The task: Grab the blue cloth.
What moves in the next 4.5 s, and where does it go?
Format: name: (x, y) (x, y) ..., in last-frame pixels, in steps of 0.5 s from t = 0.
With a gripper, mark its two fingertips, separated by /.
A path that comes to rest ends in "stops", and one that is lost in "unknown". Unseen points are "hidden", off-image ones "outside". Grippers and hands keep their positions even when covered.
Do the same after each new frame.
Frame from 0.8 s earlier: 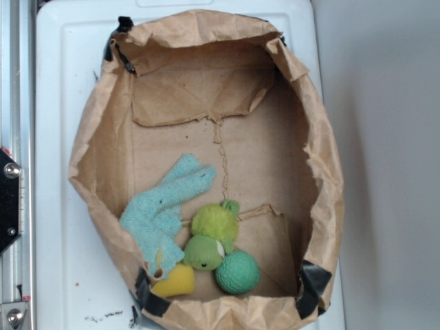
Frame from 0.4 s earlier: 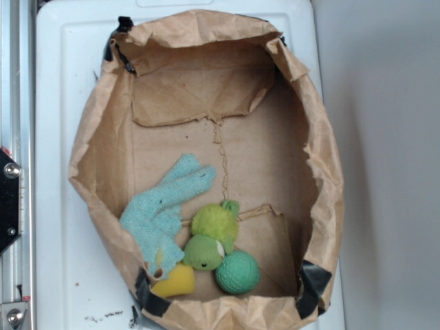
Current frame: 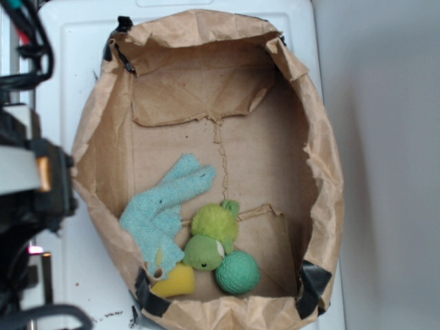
blue cloth: (162, 210) (162, 210) (162, 210) (162, 210) (162, 210) (163, 210) (169, 210) (174, 210) (186, 171) (194, 141)
black robot gripper: outside outside (168, 141)/(158, 203) (171, 164)/(157, 226) (164, 192)/(148, 244) (166, 211)/(160, 229) (173, 208)/(168, 225) (181, 205)/(176, 221) (191, 161)/(188, 177) (195, 128)/(192, 145)

